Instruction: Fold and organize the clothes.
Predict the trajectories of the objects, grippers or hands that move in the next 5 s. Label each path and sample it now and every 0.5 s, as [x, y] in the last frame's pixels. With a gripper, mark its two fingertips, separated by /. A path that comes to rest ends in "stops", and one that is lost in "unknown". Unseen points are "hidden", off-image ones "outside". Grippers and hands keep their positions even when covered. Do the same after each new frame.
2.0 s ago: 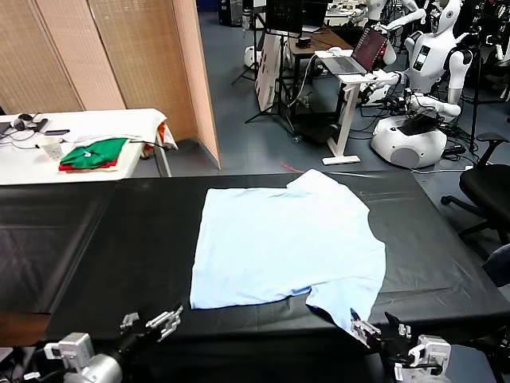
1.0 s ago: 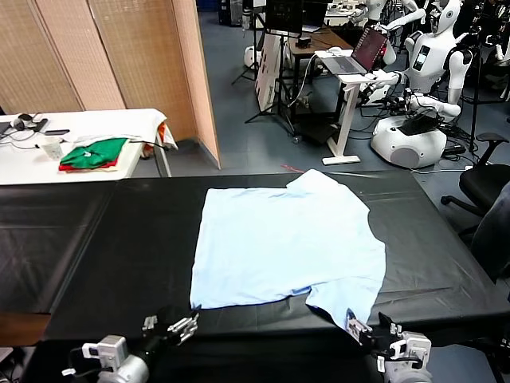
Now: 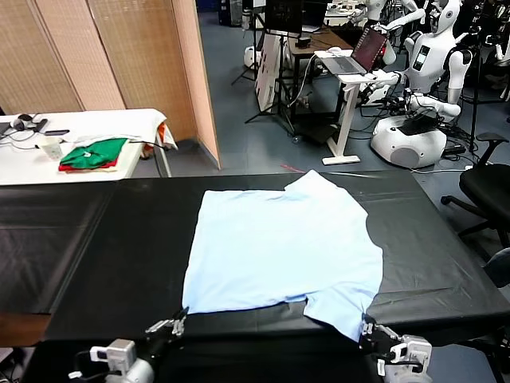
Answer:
light blue T-shirt: [285, 252] [277, 260] [273, 251] [273, 238] [273, 237] [273, 236] [273, 236] [273, 236] [270, 241] [260, 258] [256, 266]
robot's left gripper: [189, 307]/[192, 307] [165, 312]/[168, 313] [167, 281]/[170, 281] [185, 254]/[188, 254] [186, 242]/[189, 243] [178, 244]/[189, 246] [169, 267]/[199, 270] [171, 273]/[196, 275] [178, 276]/[181, 276] [159, 302]/[162, 302] [132, 317]/[161, 318]
robot's right gripper: [364, 317]/[361, 316] [359, 323]/[356, 323] [358, 264]/[356, 264] [347, 239]/[344, 240] [346, 240]/[344, 240] [355, 245]/[334, 247] [379, 265]/[348, 267] [373, 275]/[356, 275] [366, 278]/[363, 278] [362, 294]/[359, 294] [375, 292]/[344, 297]

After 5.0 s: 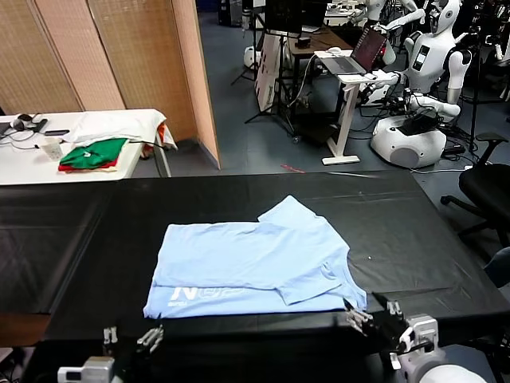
light blue T-shirt: [256, 266] [256, 266] [256, 266] [256, 266] [256, 266] [256, 266] [255, 265] [254, 268] [255, 279] stops
robot's left gripper: [130, 316]/[161, 317] [139, 265]/[173, 265] [156, 228]/[184, 228] [161, 219]/[187, 220] [162, 227]/[188, 228] [172, 232]/[179, 233] [172, 227]/[175, 228] [157, 231]/[160, 231] [160, 255]/[163, 255] [158, 274]/[161, 274] [144, 268]/[166, 272]
robot's right gripper: [376, 289]/[343, 295] [360, 232]/[330, 237] [339, 207]/[313, 212] [330, 200]/[305, 205] [324, 204]/[301, 210] [311, 208]/[307, 209] [314, 197]/[312, 197] [328, 208]/[326, 208] [335, 240]/[332, 241] [333, 261]/[331, 262] [347, 249]/[321, 257]

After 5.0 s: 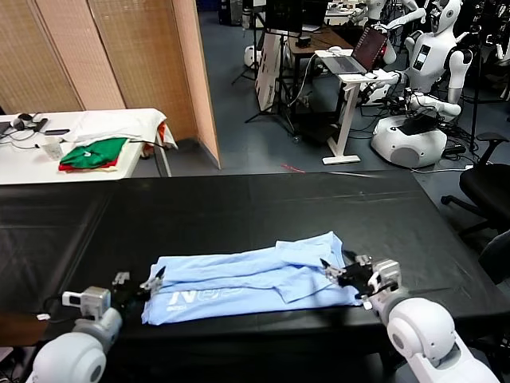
light blue T-shirt: [253, 281] [253, 281] [253, 281] [251, 279] [250, 278] [250, 278] [250, 278] [251, 278] [232, 276] [207, 273] [220, 273]
robot's left gripper: [146, 270]/[165, 273] [144, 256]/[174, 257] [151, 264]/[180, 263] [164, 262]/[169, 262] [163, 250]/[167, 251] [135, 256]/[166, 255] [135, 277]/[166, 273] [148, 281]/[172, 277] [152, 276]/[155, 276] [103, 257]/[107, 257] [163, 259]/[167, 259]
robot's right gripper: [344, 251]/[320, 259] [352, 228]/[323, 230] [342, 233]/[316, 234] [335, 234]/[324, 234] [343, 235]/[324, 234] [362, 238]/[333, 237] [362, 246]/[332, 245] [361, 247]/[330, 246] [362, 246]/[332, 245] [364, 252]/[333, 250] [373, 259]/[341, 257]

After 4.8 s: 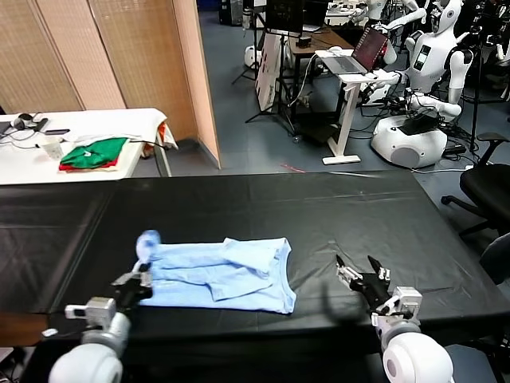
light blue T-shirt: [214, 273] [231, 272] [240, 273] [241, 274] [241, 274] [241, 274] [241, 274] [242, 274] [241, 274] [195, 270] [188, 269]
robot's left gripper: [127, 258]/[131, 259] [211, 253]/[214, 253] [254, 250]/[257, 250] [271, 256]/[274, 257] [263, 257]/[293, 256] [203, 244]/[234, 246] [185, 249]/[215, 250] [178, 263]/[206, 260] [194, 268]/[207, 264] [182, 259]/[185, 258] [102, 234]/[107, 235]
robot's right gripper: [368, 255]/[337, 252] [382, 267]/[349, 263] [381, 269]/[348, 265] [380, 270]/[348, 267] [355, 266]/[324, 267] [310, 266]/[281, 277] [316, 262]/[286, 270] [351, 261]/[320, 264] [357, 258]/[326, 260] stops

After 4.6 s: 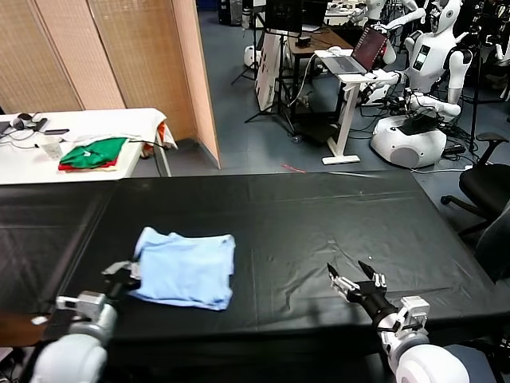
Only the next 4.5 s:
light blue T-shirt: [183, 269] [190, 269] [196, 269] [202, 270] [202, 270] [204, 271] [250, 269] [275, 267] stops
robot's left gripper: [170, 255]/[174, 255] [88, 226]/[93, 227] [160, 237]/[164, 238] [226, 251]/[243, 254] [191, 238]/[224, 244] [170, 238]/[204, 243] [158, 237]/[193, 241] [160, 242]/[195, 245] [154, 252]/[189, 254] [147, 277]/[182, 278]
robot's right gripper: [362, 260]/[330, 262] [356, 262]/[325, 264] [350, 267]/[320, 269] [325, 270]/[297, 272] [272, 273]/[246, 275] [253, 275]/[232, 275] [260, 275]/[258, 275] [331, 253]/[322, 254] [367, 253]/[335, 256] [392, 266]/[354, 268]

